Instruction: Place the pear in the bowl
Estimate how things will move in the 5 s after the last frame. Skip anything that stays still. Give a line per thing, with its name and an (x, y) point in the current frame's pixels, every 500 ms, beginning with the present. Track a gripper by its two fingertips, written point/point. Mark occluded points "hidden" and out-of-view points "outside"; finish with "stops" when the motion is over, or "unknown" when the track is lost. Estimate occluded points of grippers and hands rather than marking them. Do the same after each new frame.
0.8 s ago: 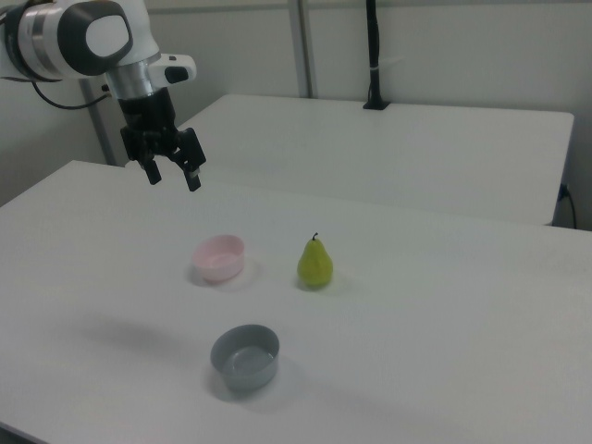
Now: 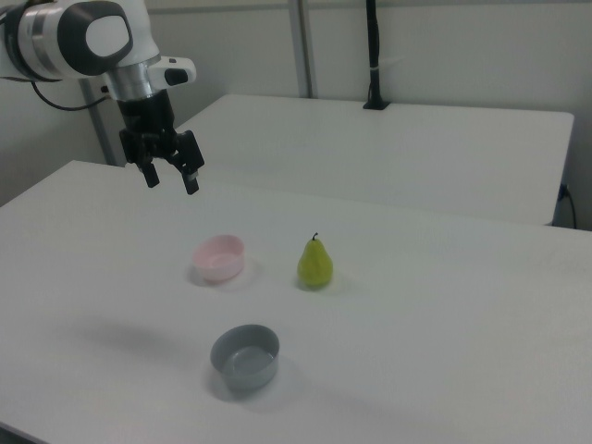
green pear: (315, 265) (315, 265) (315, 265) (315, 265) (316, 265) (311, 252) (305, 238) (264, 227) (228, 230) (222, 244) (219, 252)
gripper: (193, 192)/(157, 186) (238, 200)/(198, 197) (306, 232)/(266, 227) (333, 259)/(295, 254) (338, 265)/(302, 261) (337, 260)/(311, 257) (335, 240)/(308, 237) (285, 222)/(258, 219) (226, 226)/(202, 222) (231, 234)/(207, 231) (236, 237)/(203, 232)

